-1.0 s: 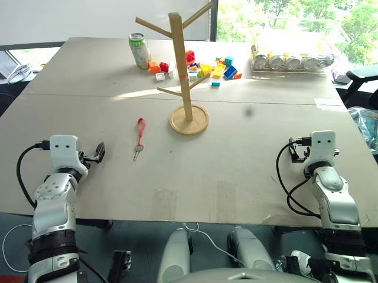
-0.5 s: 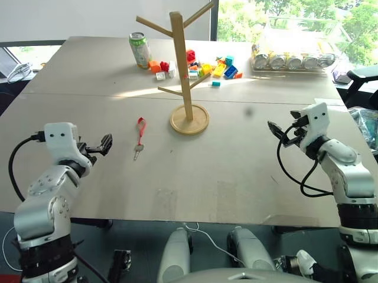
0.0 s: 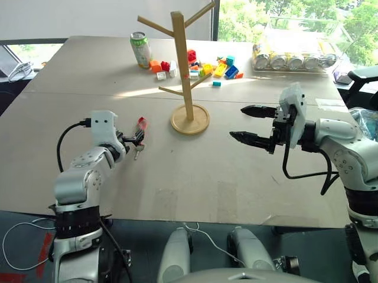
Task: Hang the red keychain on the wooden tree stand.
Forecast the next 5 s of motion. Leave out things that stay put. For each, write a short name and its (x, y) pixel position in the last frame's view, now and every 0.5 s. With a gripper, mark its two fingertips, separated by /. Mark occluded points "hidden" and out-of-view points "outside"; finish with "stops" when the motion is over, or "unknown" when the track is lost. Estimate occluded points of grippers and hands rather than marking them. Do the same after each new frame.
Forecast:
key with red loop: (140, 139) (140, 139) (139, 137) (156, 127) (177, 114) (187, 100) (179, 87) (179, 89) (180, 90) (182, 95) (192, 91)
left gripper: (107, 129)/(142, 130) (123, 128)/(156, 130) (138, 130)/(141, 131) (153, 120)/(156, 122) (172, 108)/(175, 111) (183, 93)/(186, 97) (172, 83)/(176, 85) (173, 83)/(177, 86) (175, 84)/(178, 87) (177, 89)/(180, 92) (167, 86)/(187, 103)
right gripper: (229, 133)/(240, 110) (226, 135)/(236, 110) (224, 137)/(234, 111) (230, 133)/(240, 107) (237, 129)/(249, 101) (238, 124)/(252, 94) (237, 123)/(252, 93) (237, 122)/(251, 93) stops

